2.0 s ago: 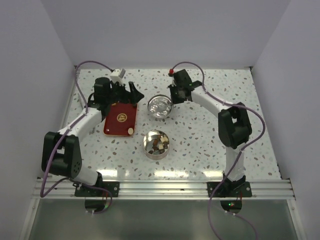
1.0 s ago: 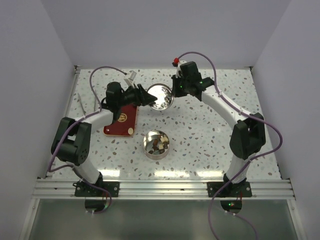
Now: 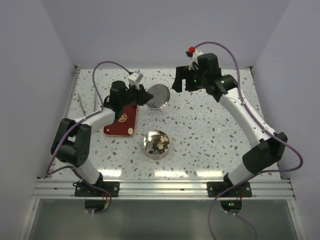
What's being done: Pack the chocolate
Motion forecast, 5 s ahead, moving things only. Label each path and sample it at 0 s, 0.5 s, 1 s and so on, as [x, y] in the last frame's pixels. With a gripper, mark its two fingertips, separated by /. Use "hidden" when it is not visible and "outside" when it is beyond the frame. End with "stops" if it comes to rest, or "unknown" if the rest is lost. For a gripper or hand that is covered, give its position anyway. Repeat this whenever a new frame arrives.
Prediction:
round patterned tin lid: [158, 97] [162, 96] [166, 98] [167, 101] [168, 102] [168, 102] [171, 92] [176, 92] [176, 115] [174, 130] [173, 136]
robot's left gripper: [152, 95]/[153, 96] [154, 96]/[155, 98] [156, 97]/[158, 98] [163, 102]/[164, 103] [165, 105]/[167, 108] [157, 97]/[168, 106] [148, 99]/[163, 110] [136, 103]/[154, 112] [140, 116]/[156, 122] [143, 133]/[155, 133] [142, 135]/[153, 135]
robot's right gripper: [173, 87]/[187, 84] [174, 80]/[185, 84] [173, 89]/[183, 94] [171, 93]/[178, 98] [171, 98]/[173, 100] [170, 96]/[172, 97] [174, 85]/[175, 86] [180, 85]/[181, 86] [179, 110]/[180, 111] [178, 124]/[178, 125] [176, 130]/[176, 131]

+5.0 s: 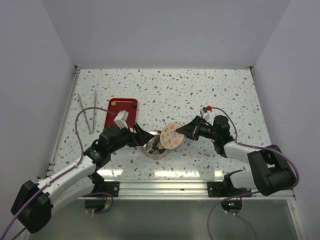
round patterned tin lid: [173, 136] [171, 138] [169, 140] [166, 141] [163, 140] [162, 140] [162, 142] stops
robot's right gripper: [176, 130]/[176, 131] [175, 133]/[176, 134] [174, 134]/[175, 135] [171, 136]/[173, 137] [168, 135]/[170, 137] [167, 135]/[169, 137] [167, 137]/[170, 139] [166, 138]/[170, 140] stops

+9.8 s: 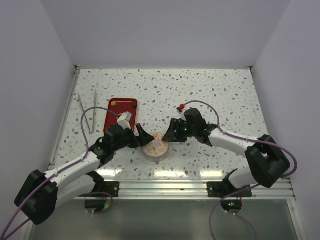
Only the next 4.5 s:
robot's left gripper: [142, 139]/[154, 138] [141, 139]/[153, 138] [137, 140]/[150, 139] [135, 144]/[149, 144] [137, 148]/[150, 148] [137, 150]/[151, 150] [138, 151]/[151, 151] [131, 141]/[146, 141] [106, 120]/[121, 115] [90, 93]/[107, 89]
robot's right gripper: [162, 139]/[168, 140] [162, 139]/[168, 140] [162, 139]/[169, 139] [165, 143]/[174, 143] [165, 145]/[174, 144] [164, 148]/[173, 146] [163, 149]/[173, 147] [163, 143]/[176, 140] [188, 121]/[202, 120] [210, 101]/[225, 103]

